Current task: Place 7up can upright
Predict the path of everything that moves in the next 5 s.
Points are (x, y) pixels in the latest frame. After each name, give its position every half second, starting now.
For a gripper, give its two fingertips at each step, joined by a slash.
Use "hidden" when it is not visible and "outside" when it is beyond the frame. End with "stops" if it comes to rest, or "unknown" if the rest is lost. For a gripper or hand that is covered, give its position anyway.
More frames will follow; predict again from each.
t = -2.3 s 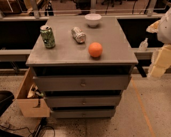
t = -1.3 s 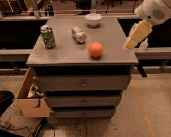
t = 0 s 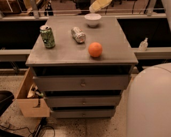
robot gripper: (91, 11)/(111, 1) (91, 8)/(118, 1) (89, 6)/(123, 2) (83, 7)/(117, 6) (78, 9)/(109, 9) (73, 13)/(102, 11) (70, 19)/(98, 14) (68, 24)/(96, 17) (68, 28)/(94, 19) (67, 30)/(92, 20) (66, 32)/(91, 22)

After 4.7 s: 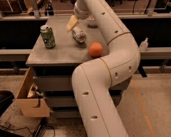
robot gripper: (67, 31)/(92, 21) (66, 33)/(90, 23) (66, 36)/(89, 25) (66, 37)/(89, 26) (65, 37)/(89, 27) (65, 37)/(89, 27) (65, 38)/(89, 28) (66, 40)/(88, 31) (71, 41)/(85, 33) (71, 41)/(85, 34) (72, 40)/(85, 34)

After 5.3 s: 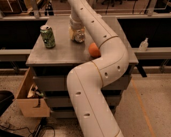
silver 7up can: (78, 35) (79, 31) (81, 24) (83, 19) (83, 18) (83, 15) (84, 12) (87, 7) (90, 3) (93, 1) hidden
robot gripper: (72, 40)/(84, 34) (73, 36)/(86, 30) (75, 28)/(88, 21) (76, 23)/(90, 17) (76, 22)/(91, 16) (76, 19)/(91, 13) (77, 16)/(92, 10) (79, 12)/(94, 5) (82, 7)/(98, 2) (85, 4)/(100, 0) outside

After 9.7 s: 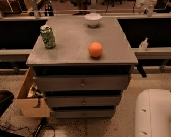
silver 7up can: (147, 1) (145, 1) (139, 3) (134, 9) (128, 14) (123, 18) (122, 19) (118, 27) (117, 34) (117, 37) (116, 37)
robot gripper: outside outside (131, 0)/(144, 0) (124, 6)/(139, 5) (119, 14)/(136, 11) (114, 19)/(132, 15) (112, 20)/(130, 15) (110, 28)/(127, 24) (110, 35)/(126, 33) (110, 38)/(126, 37) (109, 38)/(125, 37)

